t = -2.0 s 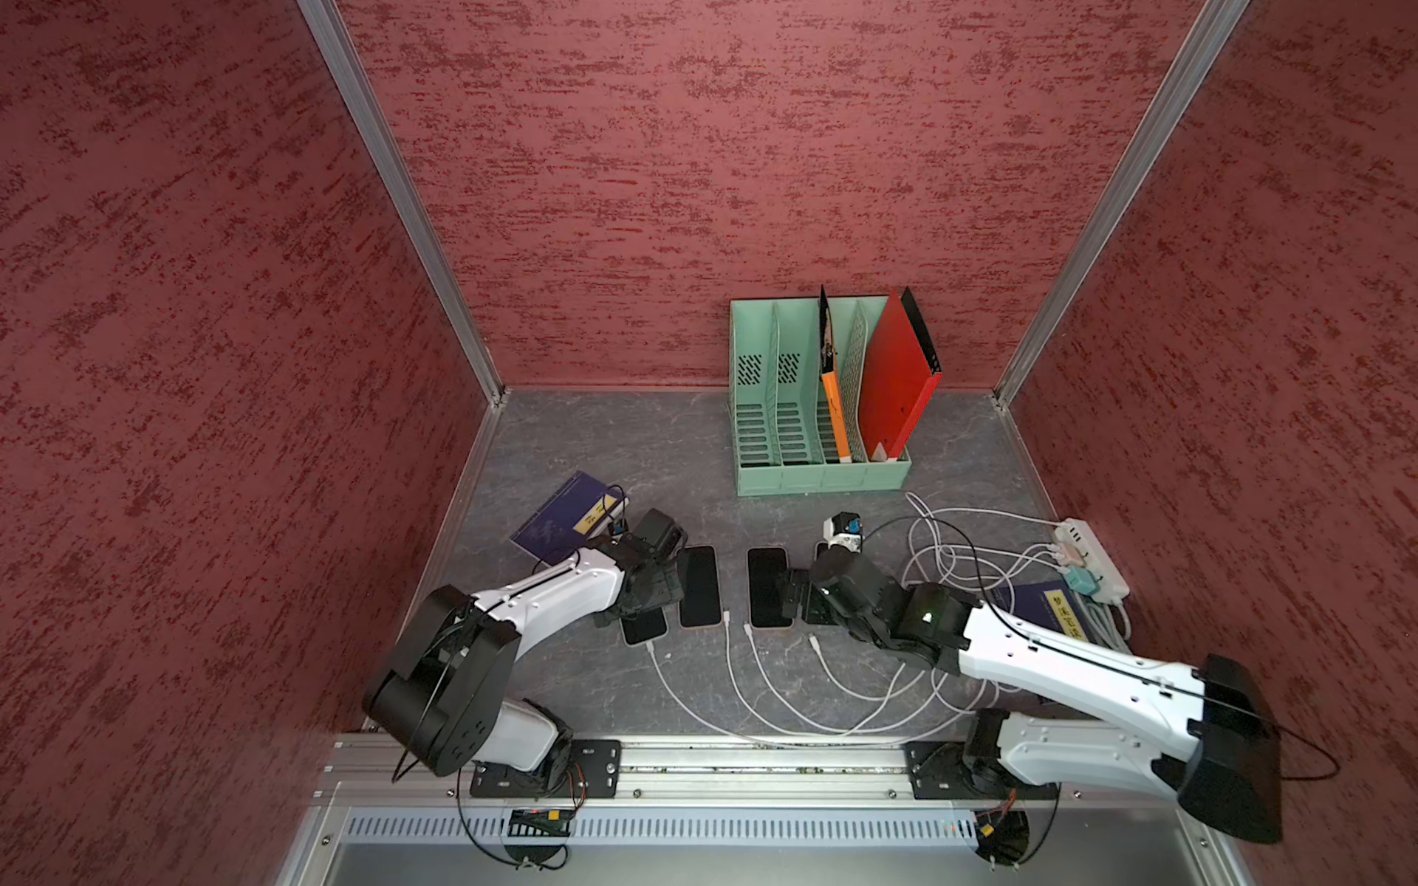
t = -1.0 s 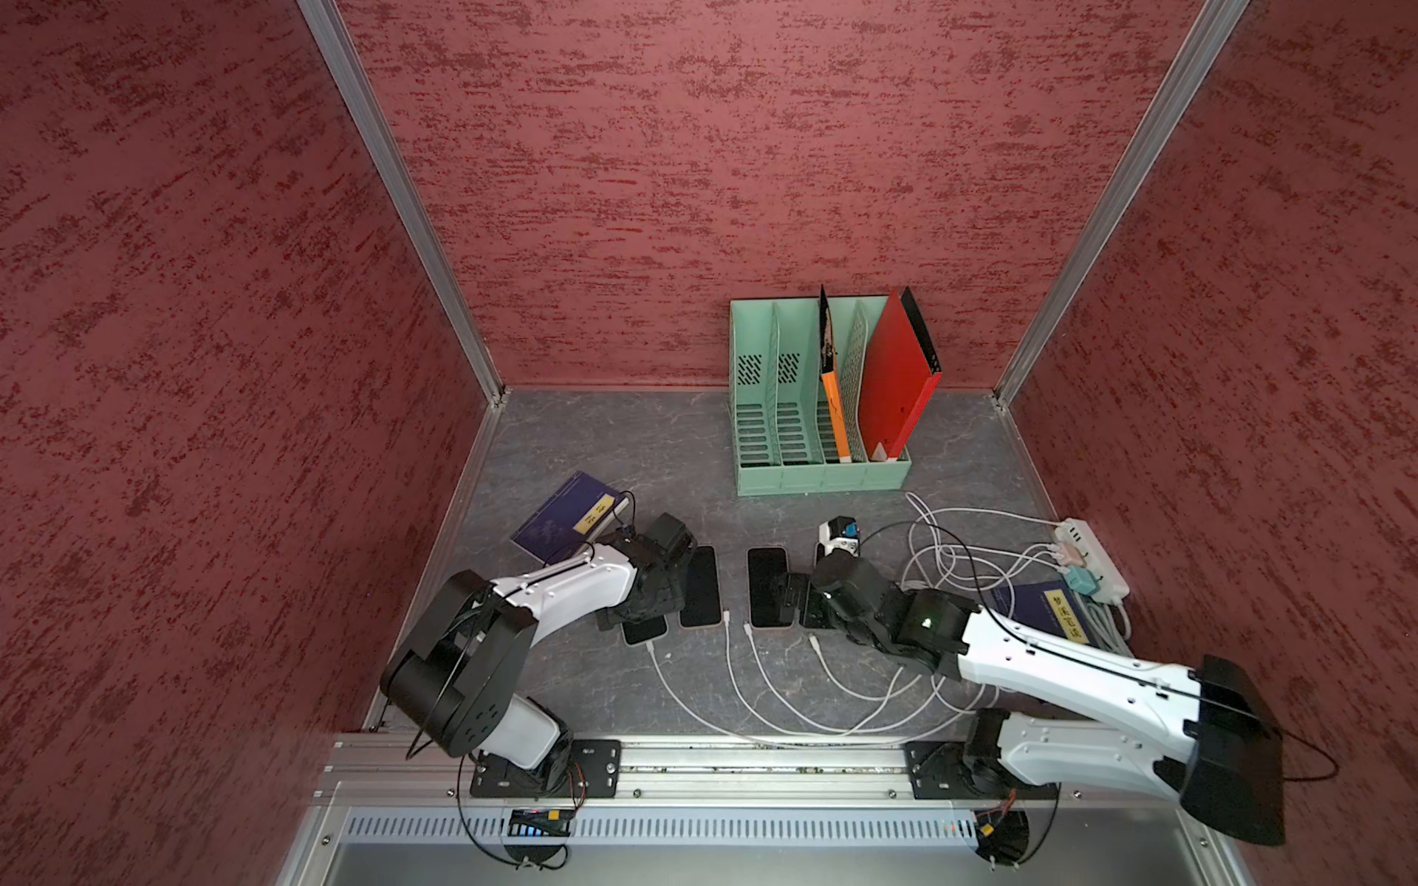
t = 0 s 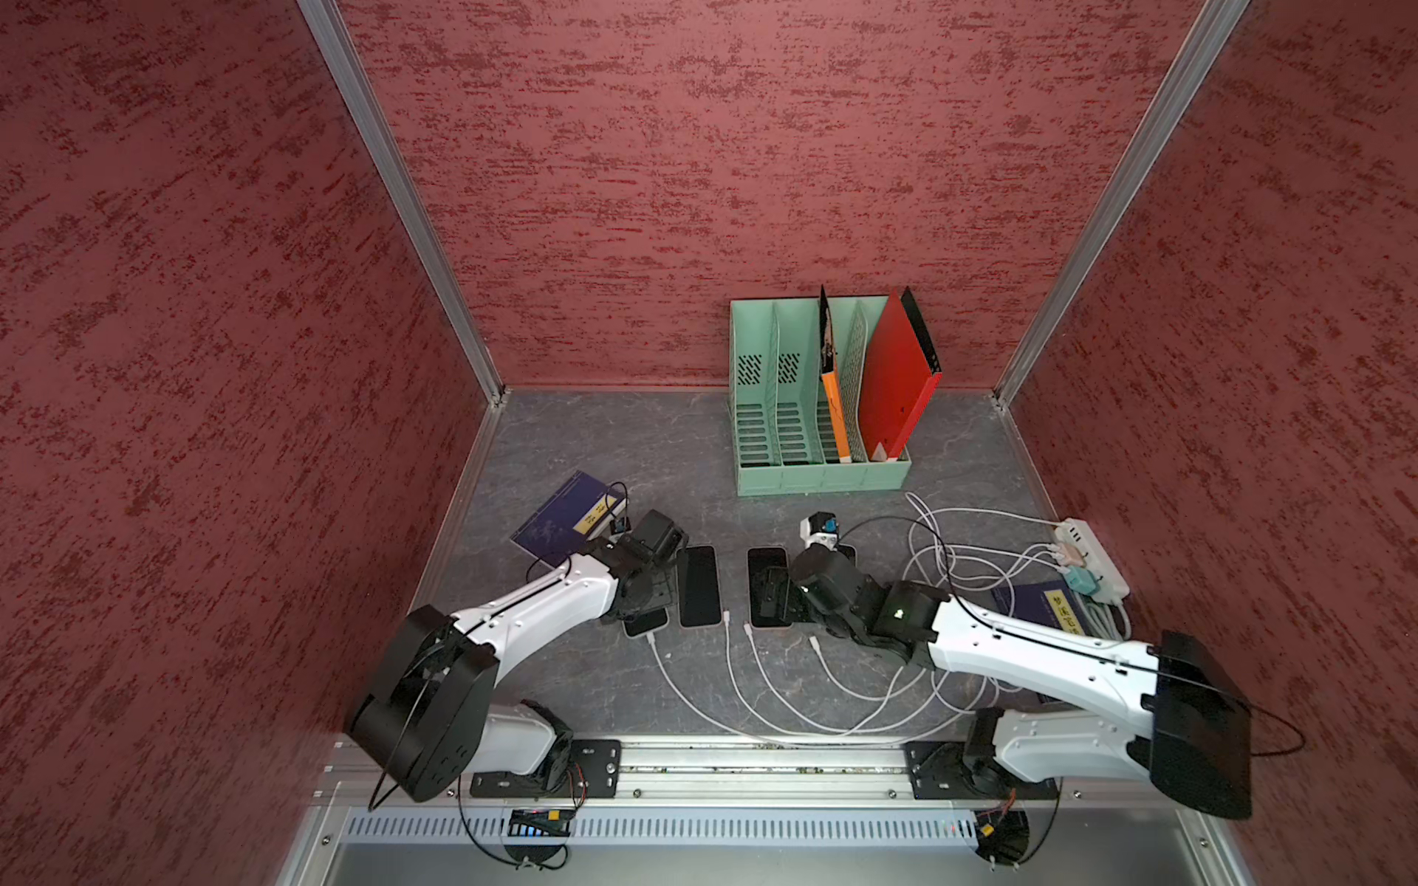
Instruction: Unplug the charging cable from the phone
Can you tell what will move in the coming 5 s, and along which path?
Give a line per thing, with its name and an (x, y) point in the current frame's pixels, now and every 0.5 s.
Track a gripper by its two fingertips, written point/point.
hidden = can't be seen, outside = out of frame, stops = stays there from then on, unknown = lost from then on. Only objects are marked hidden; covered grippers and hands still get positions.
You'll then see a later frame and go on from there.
black phone with light rim: (638, 596) (634, 580) (627, 563) (624, 557) (623, 554) stops
robot's left gripper: (620, 604)/(662, 592) (612, 591)/(655, 577) (610, 583)/(652, 569) (611, 579)/(651, 566) (609, 575)/(649, 562) stops
robot's right gripper: (754, 582)/(807, 584) (695, 611)/(742, 600) (669, 619)/(702, 606) (644, 644)/(669, 628) (648, 650)/(668, 637) (647, 646)/(663, 635) stops

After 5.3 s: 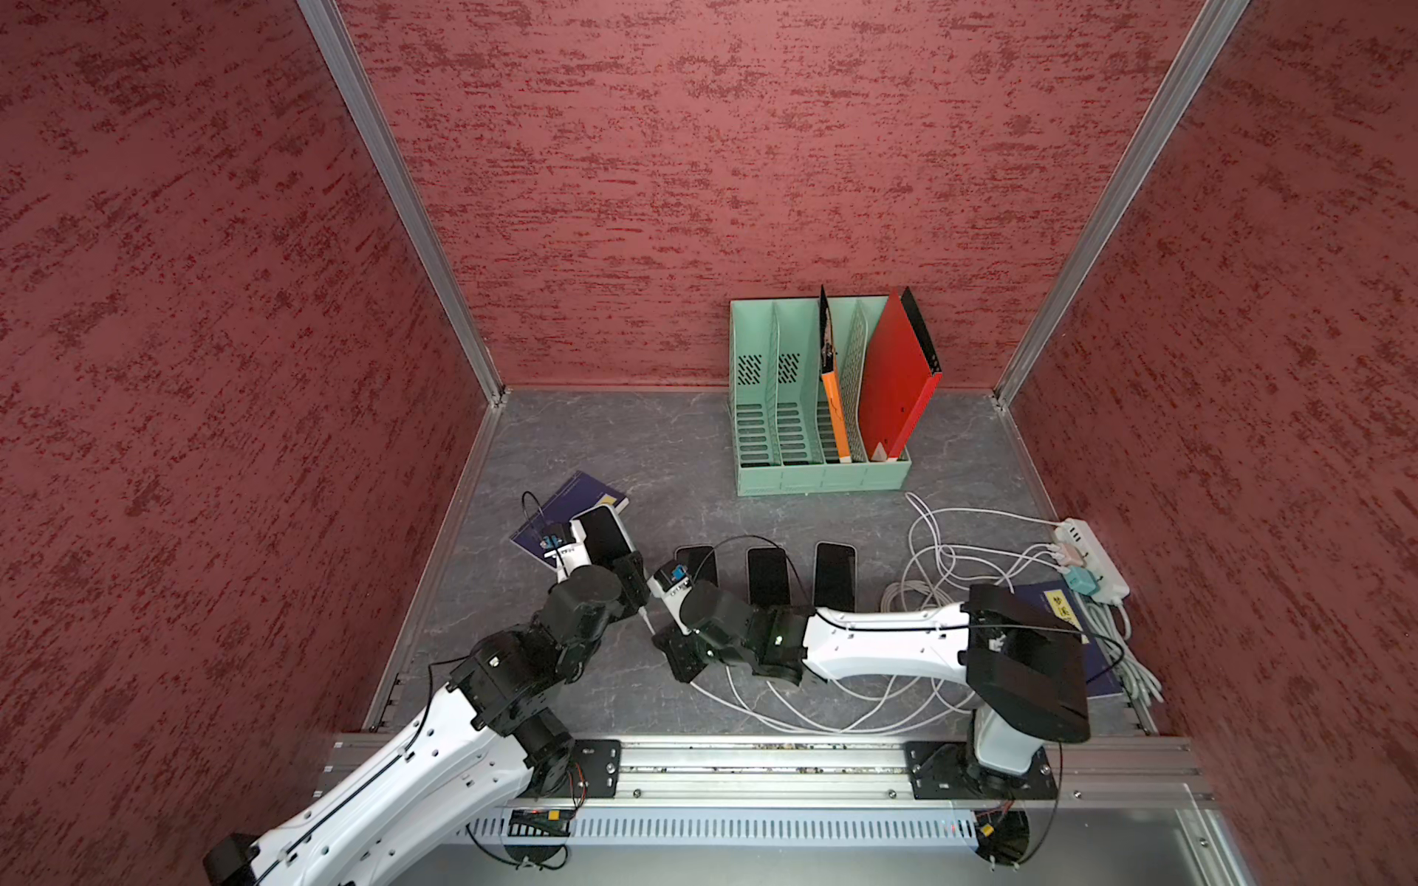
black phone with light rim: (612, 549) (600, 540) (609, 557) (628, 578) (634, 589) stops
robot's left gripper: (597, 571)/(639, 556) (589, 563)/(631, 547) (593, 576)/(635, 559) (613, 584)/(654, 571) (612, 600)/(653, 591) (609, 586)/(663, 577) (558, 458)/(623, 444) (511, 525)/(565, 507) (545, 502)/(598, 493) (554, 493)/(605, 489) (556, 490)/(607, 488)
robot's right gripper: (654, 641)/(657, 639) (666, 657)/(668, 655) (654, 671)/(683, 646) (697, 626)/(732, 609) (715, 616)/(751, 603) (735, 593)/(780, 582) (817, 533)/(880, 532) (951, 511)/(1009, 537) (919, 505)/(973, 516) (909, 491)/(961, 495) (908, 490)/(960, 494)

